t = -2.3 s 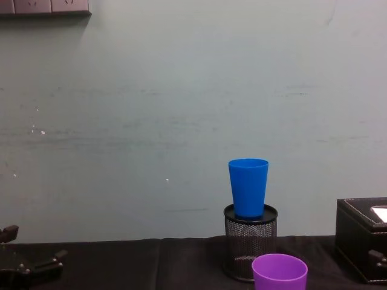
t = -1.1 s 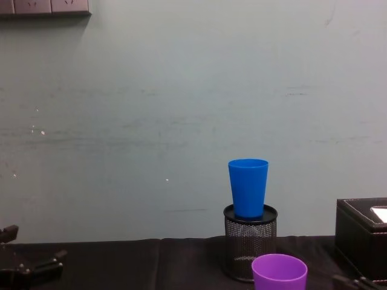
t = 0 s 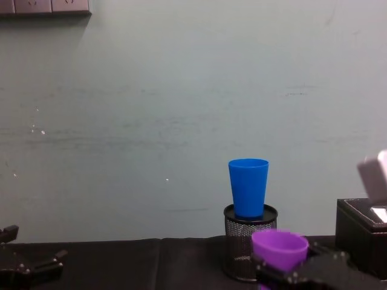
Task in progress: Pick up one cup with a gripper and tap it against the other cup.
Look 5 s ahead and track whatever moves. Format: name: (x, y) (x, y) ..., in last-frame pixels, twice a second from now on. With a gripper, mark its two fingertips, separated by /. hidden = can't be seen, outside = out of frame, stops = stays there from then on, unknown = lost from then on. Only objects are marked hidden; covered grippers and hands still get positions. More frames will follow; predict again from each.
purple plastic cup: (279, 267) (286, 248) (293, 230) stops
robot's right gripper: (253, 262)/(287, 247) (266, 217)/(300, 205) stops

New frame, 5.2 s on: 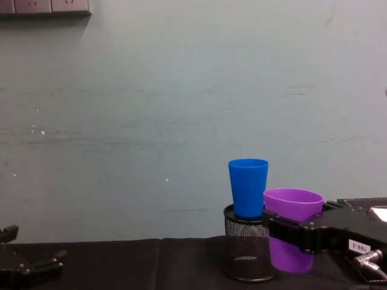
purple plastic cup: (293, 230) (293, 230) (293, 230) (293, 230) (293, 230) (293, 230) (293, 230) (293, 230) (293, 230) (282, 214) (266, 207)
robot's right gripper: (265, 217)/(300, 206) (265, 217)/(300, 206) (265, 217)/(300, 206) (265, 217)/(300, 206) (265, 217)/(300, 206) (265, 217)/(300, 206) (265, 217)/(300, 206) (265, 217)/(300, 206) (265, 217)/(300, 206) (258, 204)/(290, 192) (240, 196)/(271, 187)

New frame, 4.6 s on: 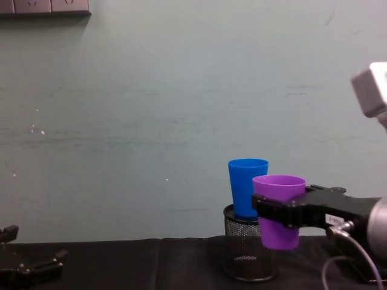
purple plastic cup: (279, 211) (263, 205) (261, 200) stops
robot's right gripper: (254, 201)/(286, 191) (238, 196)/(269, 187) (240, 189)/(270, 183) stops

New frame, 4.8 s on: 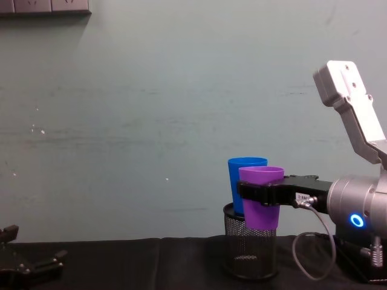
purple plastic cup: (261, 198) (261, 198) (261, 198) (261, 198) (261, 198) (261, 198) (261, 198) (264, 218) (270, 269) (278, 286) (280, 289)
robot's right gripper: (240, 187)/(270, 180) (240, 187)/(270, 180) (240, 187)/(270, 180) (240, 187)/(270, 180) (240, 187)/(270, 180) (240, 187)/(270, 180) (240, 187)/(270, 180) (241, 204)/(273, 196) (245, 270)/(281, 254) (248, 287)/(291, 268) (293, 213)/(348, 198)

